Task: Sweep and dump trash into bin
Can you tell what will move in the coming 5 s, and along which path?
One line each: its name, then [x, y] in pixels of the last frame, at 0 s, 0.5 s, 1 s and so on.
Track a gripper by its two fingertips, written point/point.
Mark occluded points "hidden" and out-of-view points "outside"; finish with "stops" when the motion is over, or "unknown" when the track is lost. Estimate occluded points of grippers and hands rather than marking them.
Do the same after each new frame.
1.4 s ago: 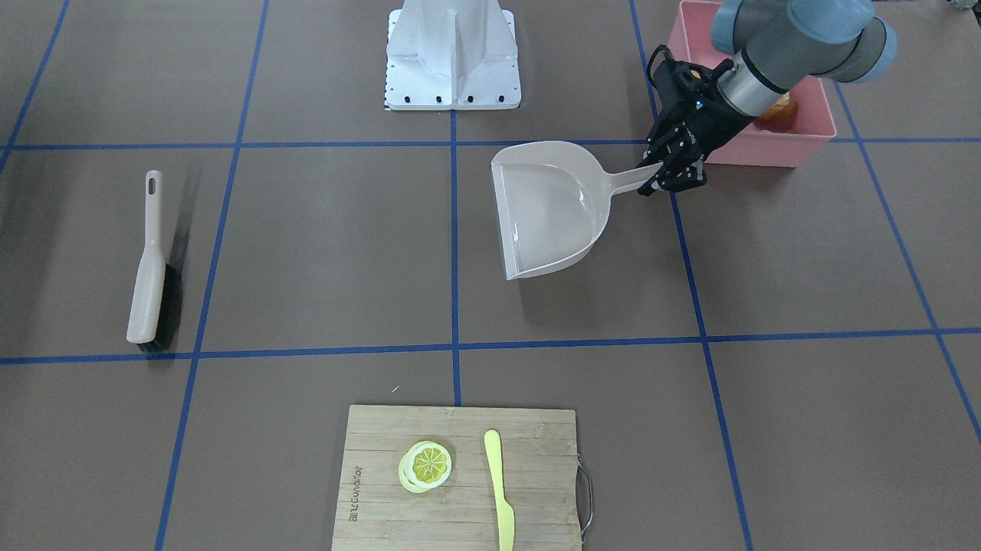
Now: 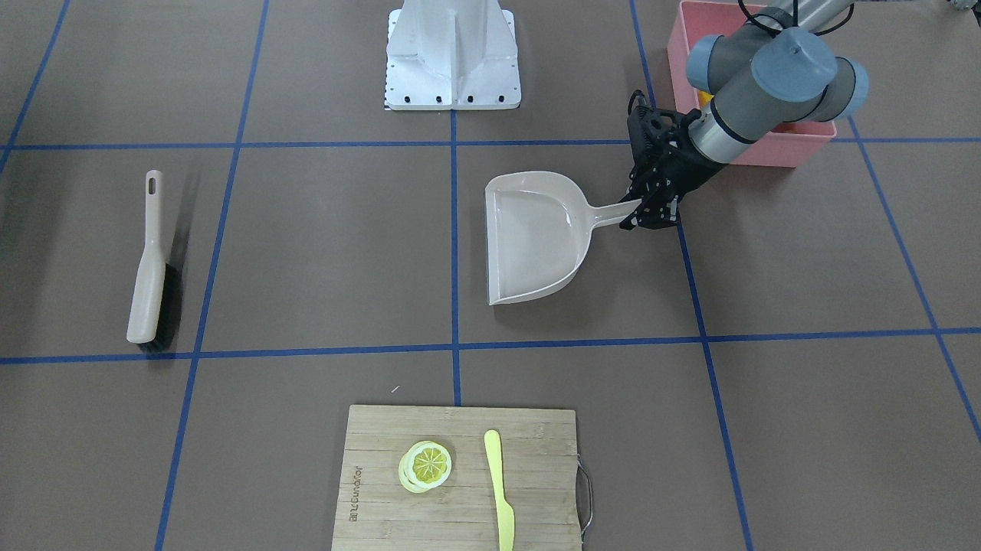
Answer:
robot's left gripper: [625, 226]/[622, 210] [619, 223]/[617, 207] [615, 225]/[613, 209] [615, 229]/[612, 207] [629, 234]/[622, 189] [742, 249]/[716, 203] [964, 237]/[901, 201] outside outside outside/[979, 156] outside/[976, 160]

